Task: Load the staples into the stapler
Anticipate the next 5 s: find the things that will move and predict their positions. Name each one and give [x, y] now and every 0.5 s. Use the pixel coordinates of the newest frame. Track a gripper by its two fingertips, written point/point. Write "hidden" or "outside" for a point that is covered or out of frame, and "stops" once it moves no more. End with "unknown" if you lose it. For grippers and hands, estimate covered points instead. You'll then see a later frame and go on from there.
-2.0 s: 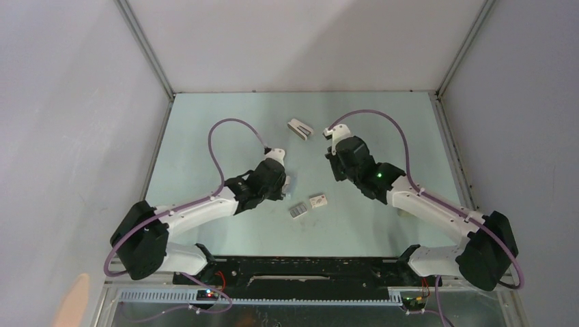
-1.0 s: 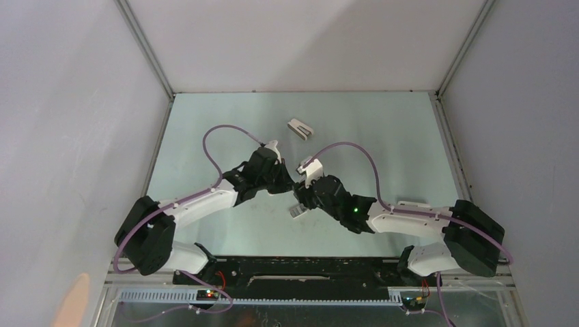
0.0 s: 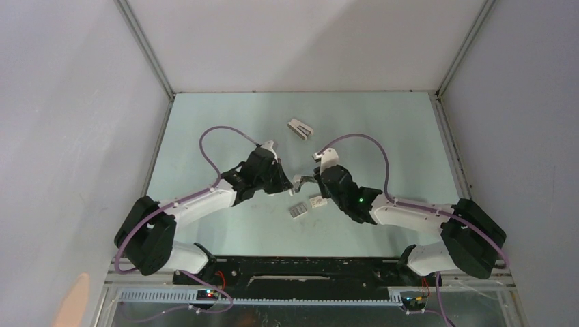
light blue stapler: [299, 184] [307, 188] [311, 214] [313, 225] [313, 225] [313, 225] [313, 225] [313, 200] [307, 185] [305, 182] [304, 180]
white staple box sleeve: [318, 201] [321, 204] [340, 223] [348, 230] stops
robot's left gripper: [292, 186]/[292, 186] [294, 190]/[294, 190] [294, 198]/[294, 198] [286, 191]/[295, 192] [298, 208]/[308, 215] [307, 214]/[314, 220] [308, 222]/[310, 224] [307, 202]/[307, 202] [302, 189]/[302, 189] [300, 189]/[300, 189] [294, 183]/[294, 183]
robot's right gripper: [320, 179]/[324, 177] [333, 170]/[333, 170] [328, 172]/[329, 172] [316, 184]/[332, 177] [332, 197]/[354, 193] [337, 197]/[360, 194] [339, 196]/[361, 194] [332, 192]/[353, 192] [308, 197]/[326, 194] [303, 197]/[310, 195] [313, 186]/[318, 184]

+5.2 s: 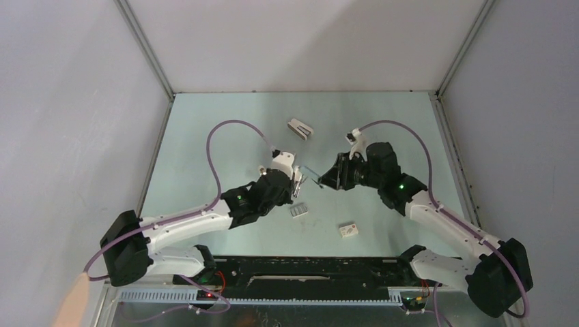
robot's left gripper: [292, 184]/[292, 184] [285, 199]/[285, 199] [290, 184]/[290, 184] [295, 186]/[295, 186] [294, 184]/[294, 184] [297, 186]/[297, 186] [304, 190]/[304, 190] [295, 191]/[295, 191] [295, 190]/[295, 190] [300, 187]/[300, 187] [295, 187]/[300, 187]
robot's right gripper: [320, 179]/[325, 178] [331, 169]/[331, 169] [303, 200]/[315, 195] [294, 198]/[303, 195] [303, 195]/[307, 193] [323, 185]/[326, 183] [331, 178]/[334, 178] [325, 162]/[337, 161] [307, 180]/[326, 178] [300, 173]/[313, 172] [296, 172]/[303, 171]

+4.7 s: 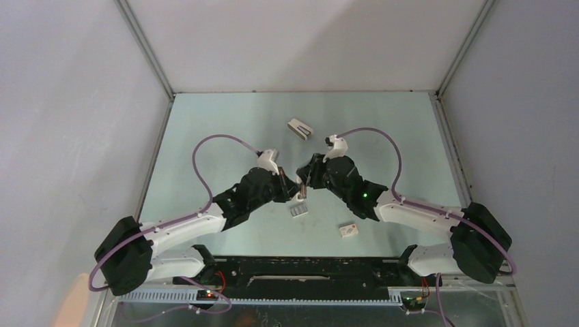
light blue stapler: [303, 182] [298, 174] [294, 169] stops
robot's left gripper: [300, 187]/[300, 187] [279, 186]/[293, 185] [235, 183]/[259, 179] [230, 187]/[255, 184] [236, 190]/[262, 189] [250, 197]/[274, 199] [257, 203]/[280, 201] [248, 206]/[270, 201] [240, 206]/[262, 200] [239, 205]/[262, 199] [237, 197]/[261, 194]
robot's right gripper: [299, 171]/[305, 170] [294, 167]/[301, 165] [288, 165]/[294, 161] [286, 168]/[294, 163] [287, 173]/[298, 166] [299, 179]/[312, 173] [299, 206]/[310, 199] [293, 209]/[300, 205] stops

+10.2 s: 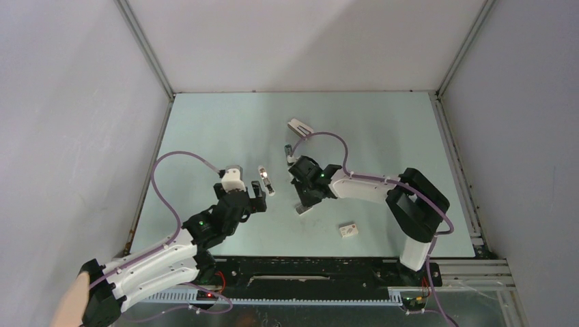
robot's left gripper: [239, 194]/[263, 192] [240, 194]/[264, 193] [240, 194]/[264, 192] [240, 194]/[265, 193] [241, 193]/[265, 192] [244, 194]/[267, 193] [255, 198]/[277, 200] [281, 197]/[301, 205] [298, 196]/[312, 207] [304, 201]/[314, 211] [303, 209]/[314, 218]
robot's right gripper: [304, 205]/[306, 204] [305, 206]/[311, 203] [303, 208]/[312, 203] [304, 206]/[312, 202] [306, 202]/[311, 200] [308, 204]/[314, 201] [314, 200]/[321, 197] [322, 202]/[330, 200] [326, 200]/[337, 197] [333, 196]/[344, 194] [328, 197]/[339, 195]

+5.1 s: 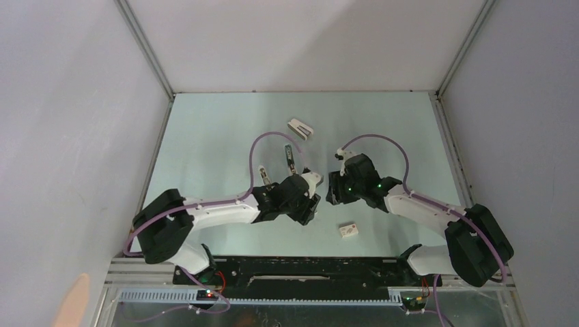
robot's left gripper: [302, 208]/[313, 216] [275, 201]/[290, 203] [268, 201]/[283, 201] [268, 200]/[283, 200] [268, 200]/[283, 199] [267, 200]/[282, 200] [267, 200]/[282, 199] [266, 200]/[281, 199] [263, 198]/[278, 196] [256, 198]/[271, 195] [248, 199]/[263, 195]
robot's right gripper: [327, 198]/[338, 196] [310, 203]/[318, 199] [310, 207]/[314, 204] [309, 208]/[312, 206] [308, 210]/[314, 206] [308, 210]/[314, 206] [311, 207]/[313, 205] [315, 203]/[316, 203] [318, 199]/[318, 199] [334, 190]/[334, 190] [328, 200]/[328, 200]

